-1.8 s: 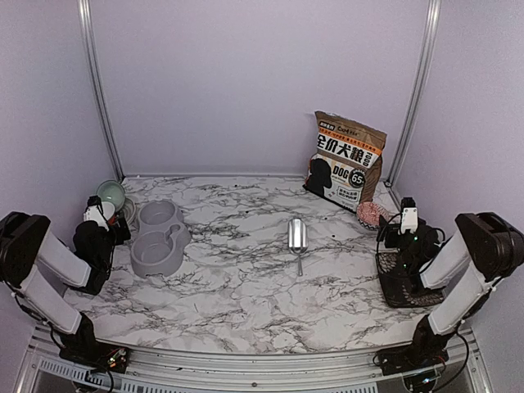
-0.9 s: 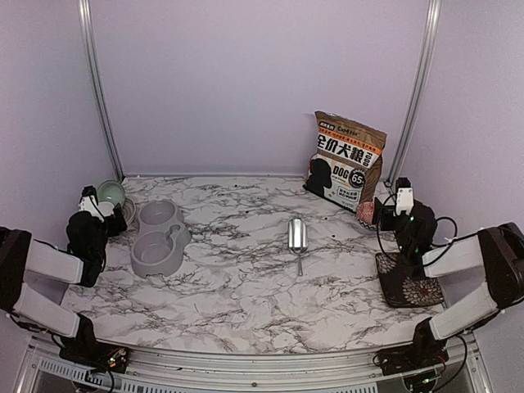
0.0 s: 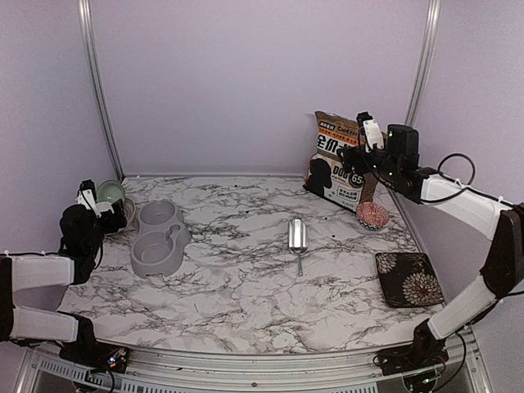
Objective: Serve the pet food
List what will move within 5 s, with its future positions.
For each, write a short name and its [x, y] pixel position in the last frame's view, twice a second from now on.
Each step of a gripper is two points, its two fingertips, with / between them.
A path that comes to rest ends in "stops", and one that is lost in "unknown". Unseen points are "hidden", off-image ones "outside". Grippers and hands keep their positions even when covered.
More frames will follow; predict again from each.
brown dog food bag: [345, 162] [345, 162] [345, 162] [345, 162] [344, 162] [343, 163] [335, 163] [318, 168] [312, 170] [307, 176] [306, 187]
robot's left gripper: [93, 207]/[121, 201] [97, 208]/[124, 203] [98, 208]/[126, 204] [99, 208]/[127, 204] [100, 209]/[127, 204] [101, 209]/[128, 205] [101, 209]/[128, 205] [101, 209]/[128, 205] [103, 208]/[130, 204] [109, 207]/[135, 204] [112, 206]/[138, 203]
robot's right gripper: [335, 153]/[362, 146] [318, 152]/[342, 142] [343, 104]/[369, 98] [351, 127]/[371, 123] [356, 127]/[367, 124] [356, 129]/[356, 128] [341, 128]/[341, 128] [311, 131]/[311, 131] [298, 135]/[298, 135] [305, 138]/[305, 138] [308, 146]/[308, 146]

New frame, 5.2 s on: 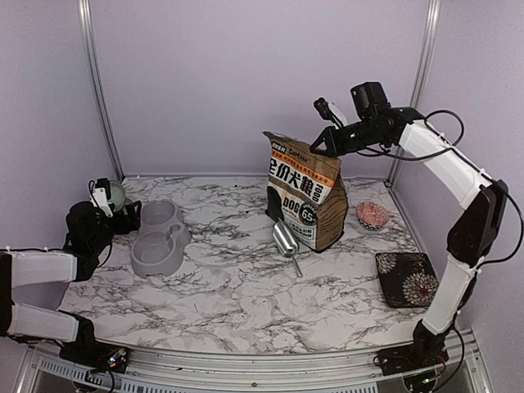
brown dog food bag: [306, 192] [307, 202] [311, 209] stops
metal scoop: [287, 243] [280, 248] [277, 249] [277, 250] [277, 250] [277, 250] [273, 250] [264, 250] [239, 246] [232, 244] [225, 241]
robot's left gripper: [114, 205]/[140, 203] [117, 206]/[142, 204] [117, 206]/[143, 205] [117, 205]/[143, 203] [161, 203]/[181, 211] [182, 210]/[198, 219] [182, 207]/[198, 214] [183, 208]/[199, 214] [166, 201]/[183, 198] [149, 234]/[171, 229] [162, 247]/[183, 244]
robot's right gripper: [309, 149]/[309, 149] [318, 160]/[318, 160] [326, 115]/[335, 113] [241, 158]/[253, 146] [256, 233]/[266, 224] [281, 265]/[291, 259] [283, 273]/[292, 268] [283, 274]/[286, 272] [247, 268]/[250, 267] [228, 262]/[231, 262] [225, 262]/[230, 262]

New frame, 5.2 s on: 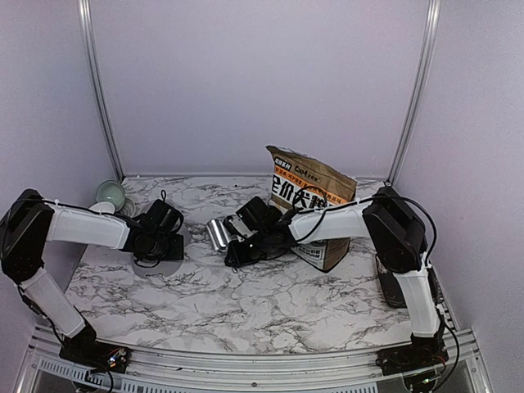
gray double pet bowl: [160, 238] [164, 236] [169, 233] stops
robot's left gripper: [164, 251]/[182, 250] [175, 247]/[183, 249] [175, 241]/[190, 247] [172, 217]/[195, 222] [198, 193]/[217, 190] [230, 186]/[244, 176] [245, 176]/[257, 165] [258, 169]/[267, 158] [276, 166]/[282, 158] [281, 166]/[285, 158] [275, 174]/[279, 166]
robot's right gripper: [226, 265]/[231, 264] [231, 248]/[238, 246] [236, 217]/[245, 212] [250, 154]/[260, 147] [294, 128]/[307, 121] [306, 162]/[318, 155] [314, 168]/[319, 165] [317, 167]/[317, 167] [315, 169]/[315, 169] [314, 171]/[314, 170] [306, 177]/[306, 177]

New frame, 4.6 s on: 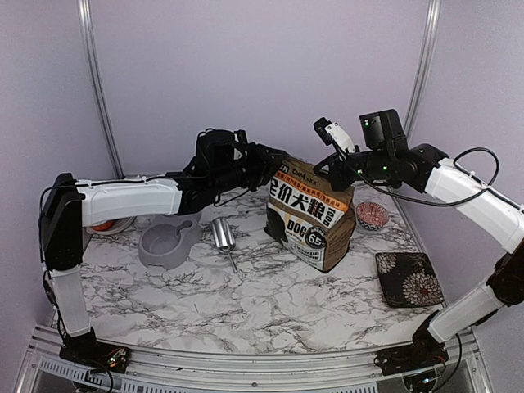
robot's left gripper: [281, 164]/[285, 156] [272, 176]/[276, 168] [261, 168]/[265, 160] [269, 165]/[271, 159] [272, 168]/[274, 164] stops
robot's right gripper: [313, 171]/[313, 171] [303, 179]/[303, 179] [304, 178]/[304, 178] [303, 179]/[303, 179] [303, 179]/[303, 179] [302, 180]/[302, 180] [298, 182]/[303, 178] [287, 165]/[300, 155] [281, 164]/[288, 159] [289, 162]/[290, 161] [291, 161]/[291, 161]

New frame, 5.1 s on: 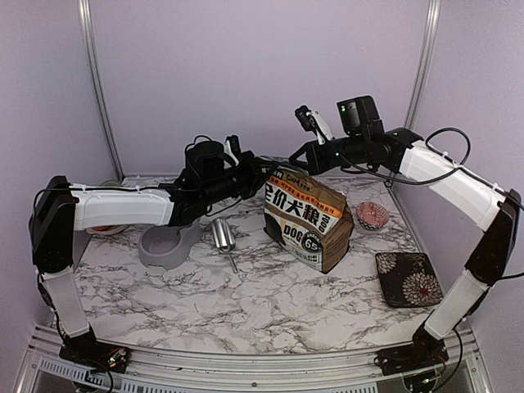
brown dog food bag: [306, 216] [305, 217] [302, 218] [293, 217] stops
robot's left gripper: [275, 166]/[275, 166] [274, 164]/[274, 164] [271, 160]/[271, 160] [267, 154]/[267, 154] [264, 147]/[266, 144] [259, 146]/[267, 137] [263, 153]/[273, 143] [263, 158]/[274, 148] [248, 154]/[262, 144] [260, 169]/[272, 161] [265, 168]/[275, 161]
robot's right gripper: [290, 162]/[290, 162] [286, 164]/[286, 164] [280, 165]/[280, 165] [273, 159]/[273, 159] [275, 154]/[275, 154] [277, 154]/[277, 154] [277, 157]/[277, 157] stops

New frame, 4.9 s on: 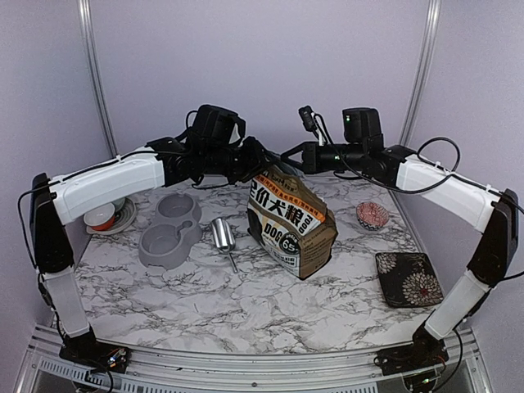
brown dog food bag: [290, 218] [290, 218] [291, 216] [292, 215] [292, 216] [292, 216] [292, 216] [298, 214] stops
robot's left gripper: [265, 168]/[274, 161] [270, 169]/[271, 169] [276, 167]/[277, 167] [279, 167]/[279, 167] [279, 167]/[279, 167] [277, 168]/[277, 168] [275, 166]/[275, 166] [284, 158]/[284, 158] [266, 137]/[275, 133] [271, 160]/[290, 153] [275, 161]/[294, 153]
robot's right gripper: [280, 159]/[280, 159] [278, 162]/[279, 162] [286, 164]/[294, 162] [290, 168]/[298, 167] [288, 167]/[289, 167] [295, 164]/[295, 164] [302, 166]/[302, 166] [306, 167]/[306, 167] [310, 162]/[310, 162] stops

